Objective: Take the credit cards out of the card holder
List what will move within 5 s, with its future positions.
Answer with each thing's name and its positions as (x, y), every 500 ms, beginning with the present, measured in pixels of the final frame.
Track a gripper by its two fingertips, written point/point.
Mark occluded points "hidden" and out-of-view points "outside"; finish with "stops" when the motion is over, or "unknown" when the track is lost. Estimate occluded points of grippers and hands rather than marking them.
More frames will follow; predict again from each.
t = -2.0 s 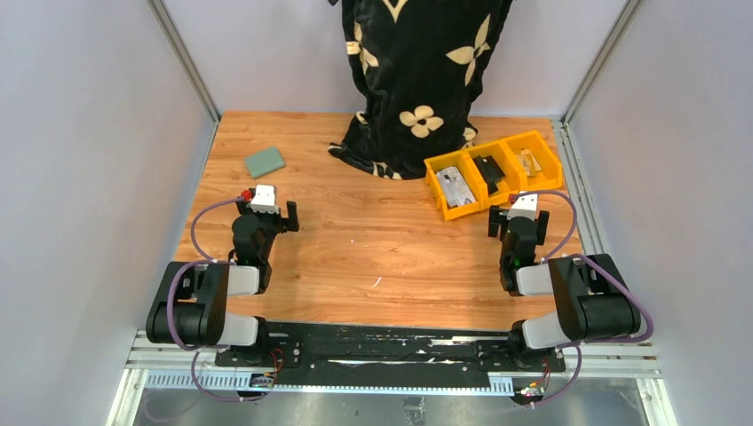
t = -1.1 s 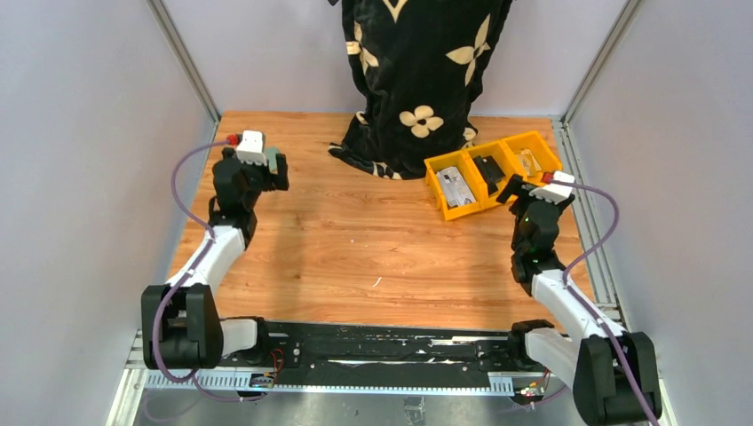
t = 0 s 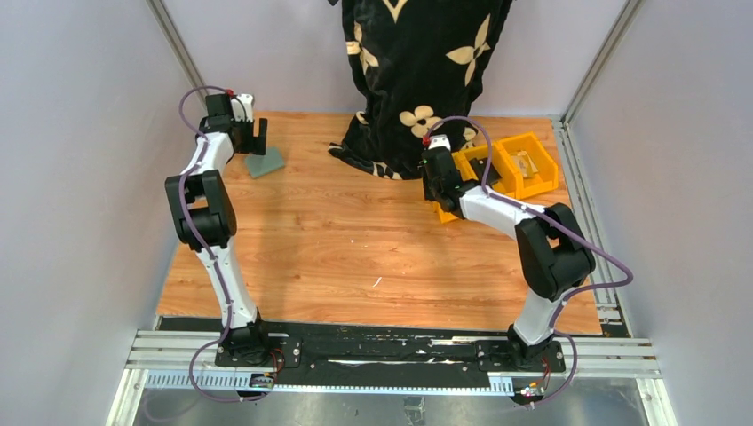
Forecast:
green card holder: (265, 162) (265, 162) (264, 164) (265, 189) (271, 235) (295, 238) (308, 243) (305, 246) (303, 245) (318, 245) (318, 255)
yellow three-compartment bin: (491, 177) (478, 210) (444, 212) (414, 201) (404, 197) stops
robot's left gripper: (236, 146)/(263, 148) (242, 140)/(266, 146) (251, 153)/(266, 157) (262, 176)/(264, 177) (272, 227)/(272, 227) (294, 224)/(294, 224) (306, 235)/(306, 236) (303, 244)/(303, 245) (302, 244)/(302, 246) (295, 219)/(304, 268) (308, 239)/(310, 256)
robot's right gripper: (428, 188)/(434, 187) (410, 220)/(413, 219) (375, 223)/(378, 222) (345, 211)/(348, 211) (314, 197)/(334, 193) (318, 211)/(338, 204) (327, 236)/(336, 230) (319, 249)/(325, 239) (302, 260)/(309, 246) (330, 251)/(331, 249) (328, 261)/(329, 257)

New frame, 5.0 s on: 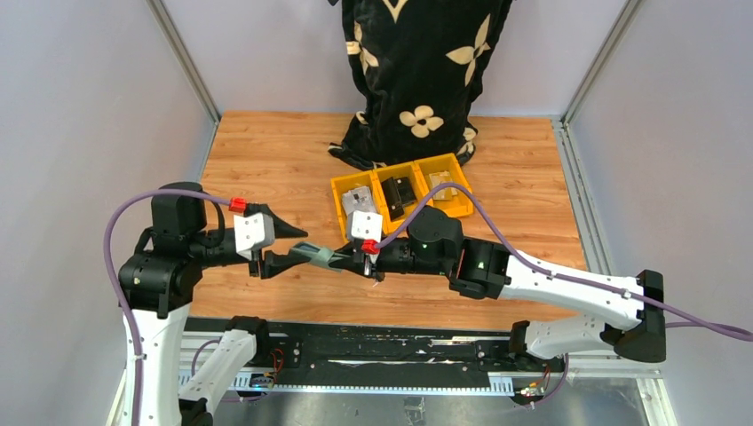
green card holder: (318, 255) (315, 248) (305, 225) (306, 221) (317, 217) (333, 216) (332, 216) (328, 215) stops
robot's left gripper: (307, 233)/(311, 258) (307, 247)/(308, 254) (299, 234)/(298, 238) (302, 231)/(301, 234) (289, 205)/(295, 240) (306, 220)/(323, 249) (314, 225)/(325, 240) (312, 223)/(319, 230) (295, 218)/(317, 240) (309, 214)/(321, 227) (314, 220)/(316, 221)
robot's right gripper: (329, 262)/(329, 258) (319, 269)/(326, 233) (339, 221)/(358, 212) (317, 212)/(327, 217) (322, 206)/(323, 207) (344, 203)/(346, 201) (334, 209)/(336, 206) (334, 209)/(335, 206) (347, 206)/(349, 203) (329, 208)/(330, 206) (327, 209)/(333, 200)

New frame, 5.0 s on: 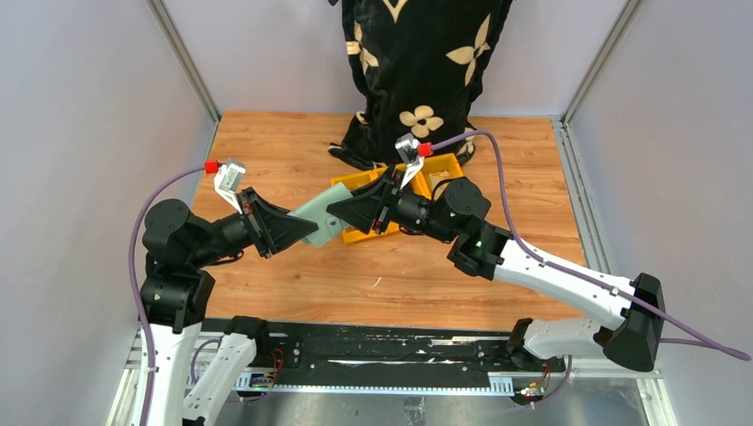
green card holder: (324, 214) (315, 198) (315, 199) (319, 200) (322, 201) (319, 197) (314, 191) (317, 194) (321, 201) (324, 209) (326, 216)
robot's left gripper: (314, 219)/(315, 221) (306, 207)/(307, 207) (308, 209)/(309, 209) (312, 208)/(313, 208) (313, 209)/(314, 209) (310, 208)/(311, 209) (305, 200)/(306, 201) (308, 203)/(308, 203) (308, 203)/(308, 203) (310, 214)/(311, 214) (312, 223)/(312, 224)
robot's right gripper: (327, 208)/(332, 201) (328, 220)/(348, 201) (314, 215)/(331, 200) (321, 201)/(327, 197) (329, 198)/(329, 198) (315, 214)/(333, 200) (317, 199)/(321, 197) (333, 205)/(333, 205) (342, 242)/(368, 219) (354, 225)/(367, 202) (343, 236)/(352, 216)

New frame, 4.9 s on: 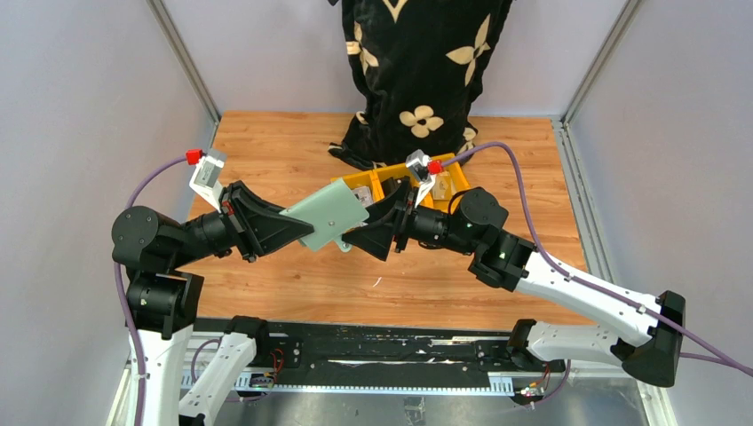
green card holder: (326, 214) (326, 220) (325, 220) (312, 225) (299, 229) (299, 232) (311, 246) (315, 254) (323, 255) stops
robot's left gripper: (312, 221)/(312, 222) (312, 226)/(312, 227) (312, 228)/(312, 229) (309, 219)/(319, 244) (275, 214)/(304, 260) (255, 210)/(287, 244) (266, 213)/(287, 240) (299, 240)/(300, 242) (309, 246)/(310, 247) (315, 254)/(315, 255) (316, 248)/(317, 271)
robot's right gripper: (343, 235)/(353, 216) (348, 234)/(353, 215) (341, 229)/(343, 209) (329, 218)/(329, 217) (309, 218)/(311, 217) (308, 236)/(310, 235) (321, 252)/(323, 250) (331, 267)/(332, 265) (339, 251)/(340, 243) (327, 250)/(327, 245) (319, 245)/(319, 245)

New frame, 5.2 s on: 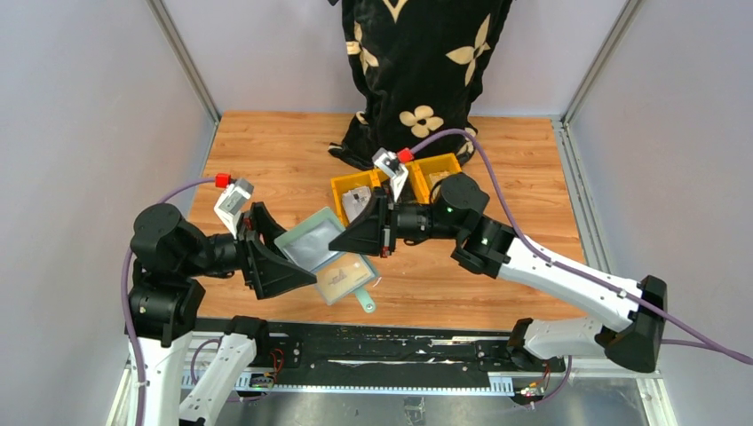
green card holder: (326, 257) (330, 256) (334, 255) (334, 250) (334, 245) (333, 241) (332, 239) (331, 236) (331, 242) (327, 242) (327, 253)
robot's left gripper: (315, 250)/(316, 274) (317, 253)/(317, 255) (317, 249)/(317, 250) (317, 236)/(317, 237) (316, 234)/(316, 234) (315, 232)/(315, 232) (314, 231)/(314, 231) (314, 231)/(314, 232) (314, 236)/(314, 236) (314, 239)/(314, 240) (313, 251)/(313, 251)
robot's right gripper: (329, 244)/(329, 243) (339, 242)/(339, 242) (339, 251)/(339, 246) (359, 279)/(355, 266) (366, 274)/(364, 268) (367, 278)/(365, 266) (366, 273)/(366, 269) (363, 264)/(364, 258) (355, 266)/(356, 254) (353, 265)/(350, 249) (335, 249)/(335, 239)

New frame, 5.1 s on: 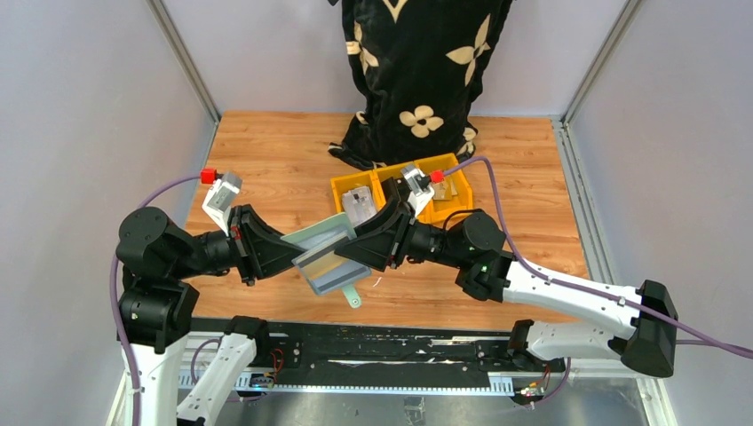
green card holder: (327, 254) (333, 263) (335, 269) (336, 274) (328, 273) (329, 275) (323, 281) (321, 293) (328, 306) (328, 301) (329, 299)
robot's left gripper: (313, 252)/(313, 252) (311, 239)/(314, 253) (310, 232)/(316, 257) (312, 248)/(316, 273) (316, 277)/(317, 277) (318, 271)/(318, 276) (318, 266)/(319, 292) (310, 270)/(316, 283) (317, 284)/(318, 298) (316, 290)/(317, 306) (317, 295)/(317, 297)
robot's right gripper: (335, 248)/(334, 240) (336, 249)/(336, 248) (337, 257)/(337, 257) (332, 264)/(332, 263) (319, 275)/(319, 264) (340, 279)/(340, 278) (324, 271)/(324, 270) (326, 285)/(326, 284) (335, 297)/(335, 296) (338, 294)/(338, 293) (336, 292)/(336, 285)

